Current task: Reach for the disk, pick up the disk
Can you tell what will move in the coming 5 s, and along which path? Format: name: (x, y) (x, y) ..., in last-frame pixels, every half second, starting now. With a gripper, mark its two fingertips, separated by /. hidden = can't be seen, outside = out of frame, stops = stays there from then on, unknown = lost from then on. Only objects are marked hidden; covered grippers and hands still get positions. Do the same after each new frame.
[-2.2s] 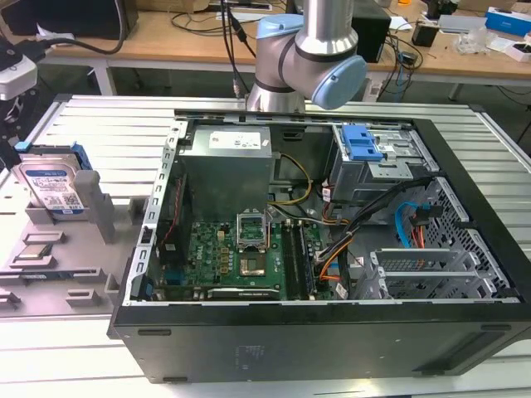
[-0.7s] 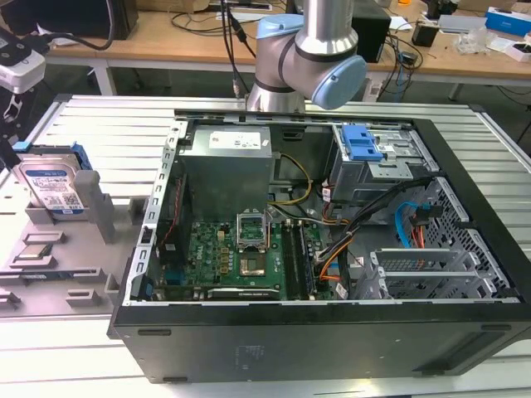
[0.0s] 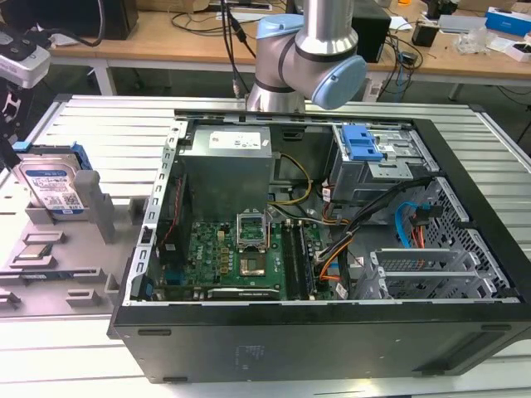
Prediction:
black robot gripper: (16, 164)/(9, 166) (16, 164)/(9, 166) (16, 163)/(9, 167) (15, 163)/(9, 167) (15, 163)/(9, 167) (15, 163)/(9, 167) (15, 162)/(10, 167) (15, 162)/(10, 167) (16, 160)/(11, 166) (17, 158)/(12, 163) (22, 151)/(17, 157)

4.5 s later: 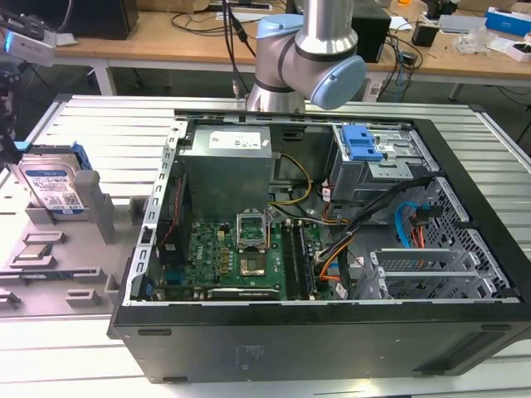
black robot gripper: (17, 158)/(12, 163) (22, 151)/(17, 157) (25, 146)/(21, 151) (26, 143)/(22, 148) (28, 139)/(24, 144) (29, 136)/(26, 141) (26, 137)/(22, 143) (27, 136)/(19, 145) (29, 134)/(16, 146) stops

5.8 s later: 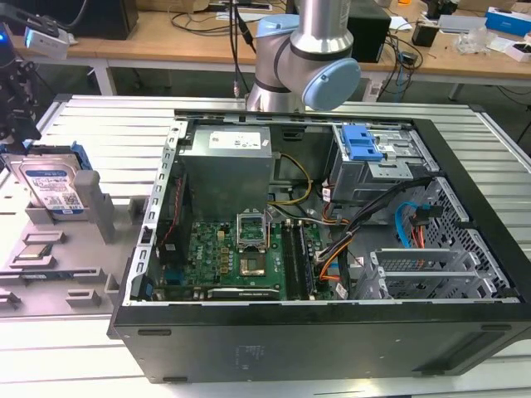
black robot gripper: (34, 138)/(17, 155) (33, 138)/(17, 154) (33, 138)/(16, 154) (32, 137)/(15, 153) (32, 138)/(16, 154) (36, 144)/(20, 160) (39, 150)/(24, 165) (42, 155)/(27, 170) (42, 158)/(29, 173) (42, 160)/(31, 175) (42, 163)/(32, 177)

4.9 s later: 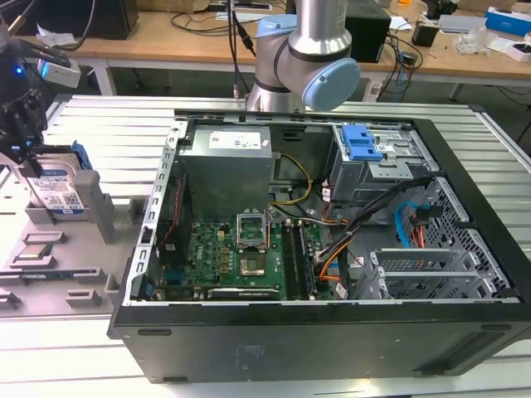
hard disk in blue caddy: (52, 182) (52, 182) (52, 182) (52, 182) (52, 182) (50, 176) (48, 169) (46, 163) (43, 157) (41, 150) (38, 143)
black robot gripper: (42, 163)/(32, 177) (42, 163)/(32, 177) (42, 163)/(32, 177) (41, 163)/(32, 177) (41, 163)/(32, 176) (38, 156)/(28, 170) (34, 149)/(24, 163) (31, 143)/(20, 157) (27, 136)/(17, 150) (24, 128)/(12, 142) (20, 120)/(8, 134)

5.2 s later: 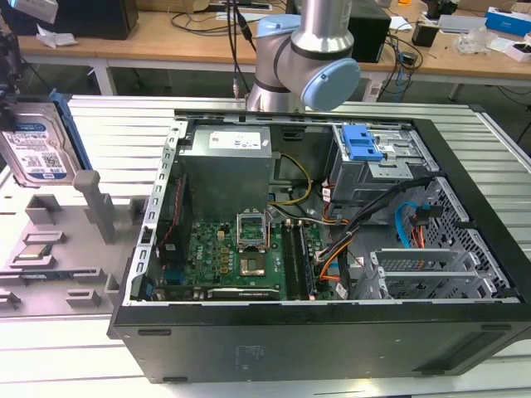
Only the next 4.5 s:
hard disk in blue caddy: (37, 140) (35, 134) (32, 125) (28, 116) (25, 109) (21, 100) (17, 91) (13, 84) (7, 70) (3, 61)
black robot gripper: (18, 117)/(6, 131) (14, 110)/(2, 124) (9, 100)/(1, 115) (4, 90)/(0, 104) outside outside outside outside outside outside

